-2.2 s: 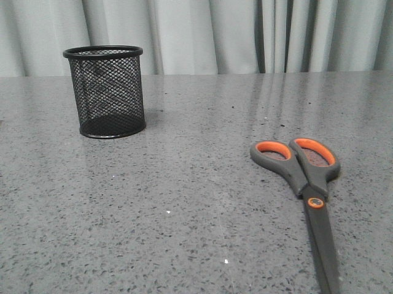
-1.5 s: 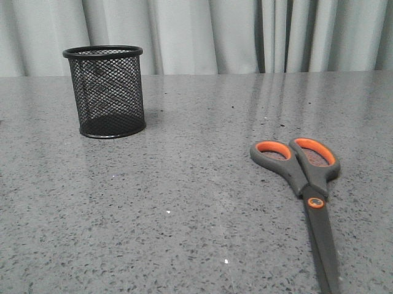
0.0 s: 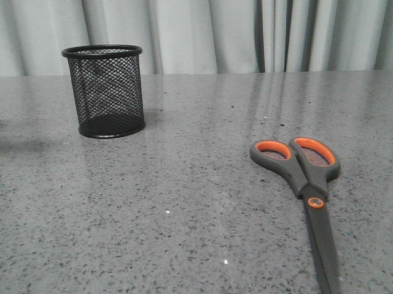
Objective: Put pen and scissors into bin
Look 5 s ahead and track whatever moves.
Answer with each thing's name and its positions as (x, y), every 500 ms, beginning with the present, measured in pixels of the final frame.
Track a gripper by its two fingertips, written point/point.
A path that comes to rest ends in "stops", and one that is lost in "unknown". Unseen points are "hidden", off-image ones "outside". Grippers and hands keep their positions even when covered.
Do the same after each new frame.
pink pen with clear cap: hidden hidden (2, 118) hidden hidden (111, 65) (108, 80) stops
grey and orange scissors: (310, 192) (310, 192) (310, 192) (310, 192) (310, 192) (310, 192) (310, 192) (310, 192) (310, 189) (309, 184) (309, 179)
robot's left gripper: outside outside outside/(1, 86) outside (134, 23)/(139, 21) (124, 28)/(143, 22) outside stops
robot's right gripper: outside outside outside outside outside outside outside (289, 88)/(337, 85) (268, 180)/(323, 180) (276, 186)/(330, 183) (289, 183)/(313, 180)

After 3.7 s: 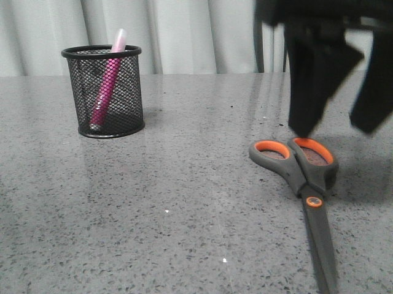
grey and orange scissors: (310, 192) (310, 187) (309, 182) (278, 161) (201, 115) (125, 69) (92, 51) (90, 52) stops
robot's right gripper: (301, 145)/(355, 143) (266, 184)/(321, 185) (276, 183)/(329, 179) (272, 153)/(293, 150) outside (73, 0)/(91, 2) (76, 40)/(94, 41) outside outside stops

